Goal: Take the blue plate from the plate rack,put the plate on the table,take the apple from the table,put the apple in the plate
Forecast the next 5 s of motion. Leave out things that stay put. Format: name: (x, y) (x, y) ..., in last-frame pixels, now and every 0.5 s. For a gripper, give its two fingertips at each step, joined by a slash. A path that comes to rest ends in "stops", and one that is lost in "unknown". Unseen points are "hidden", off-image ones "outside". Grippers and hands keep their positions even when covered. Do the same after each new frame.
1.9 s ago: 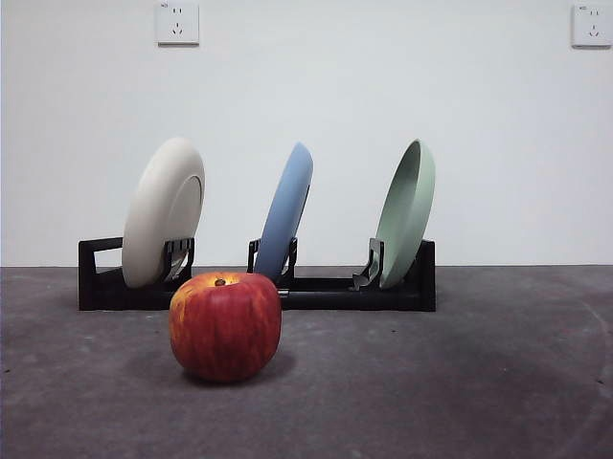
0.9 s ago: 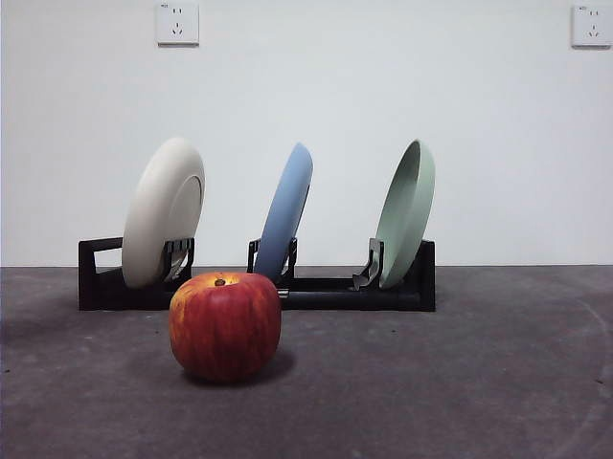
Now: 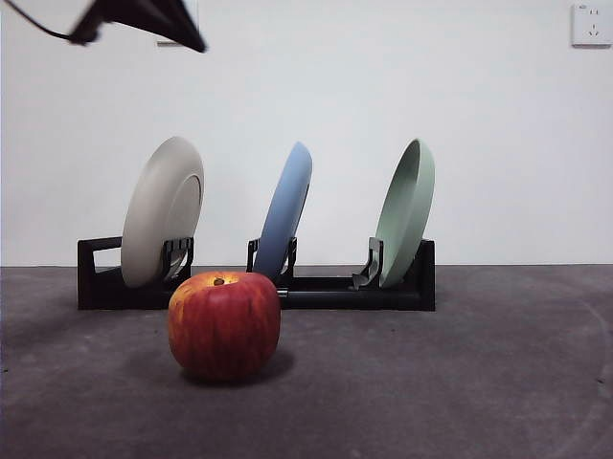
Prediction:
blue plate: (284, 215) (284, 215) (284, 215) (284, 215) (280, 218) (285, 131) (307, 88) (373, 133) (452, 259) (481, 329) (490, 345)
black gripper: (202, 53)/(206, 49) (280, 91)/(284, 87) (275, 130)/(308, 106) (285, 165)/(313, 155) (304, 164)/(314, 163) (307, 68)/(313, 68) (345, 18)/(352, 19) (434, 82)/(445, 92) (499, 249)/(507, 270) (524, 342)/(533, 365) (512, 364)/(548, 409)

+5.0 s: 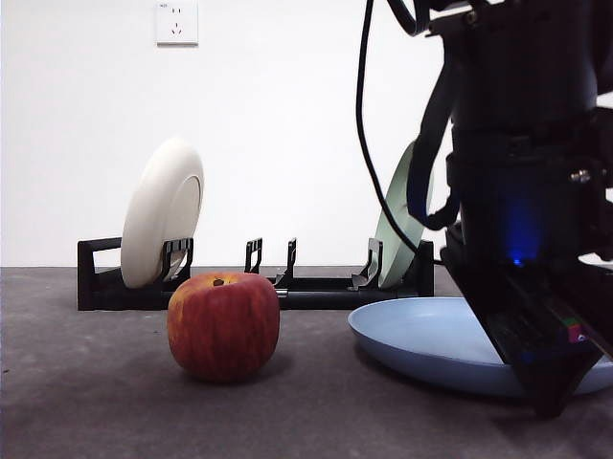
red apple: (225, 326) (225, 326) (225, 326) (225, 326) (225, 326) (225, 326) (225, 326) (253, 293) (355, 242) (428, 290) (428, 308)
black gripper: (513, 371)/(549, 417) (482, 208)/(525, 230) outside outside (347, 11)/(390, 55) (204, 123)/(319, 171) (170, 265)/(288, 278) (189, 308)/(297, 299) (306, 262)/(393, 245) (380, 309)/(463, 292) (379, 327)/(465, 310)

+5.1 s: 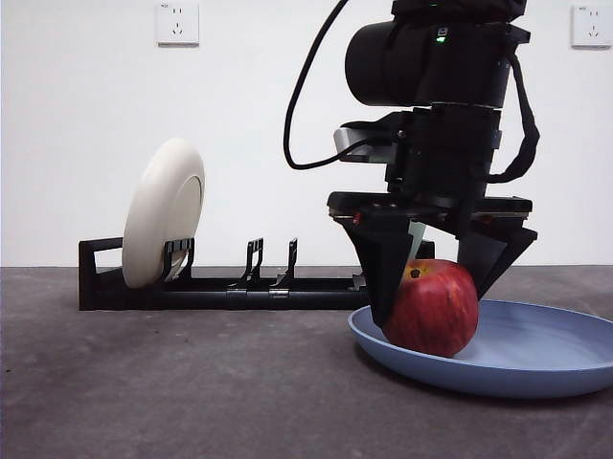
red apple: (428, 308) (415, 304) (425, 308) stops
black gripper: (379, 327)/(466, 310) (438, 88)/(540, 103) outside outside outside outside outside outside outside outside outside

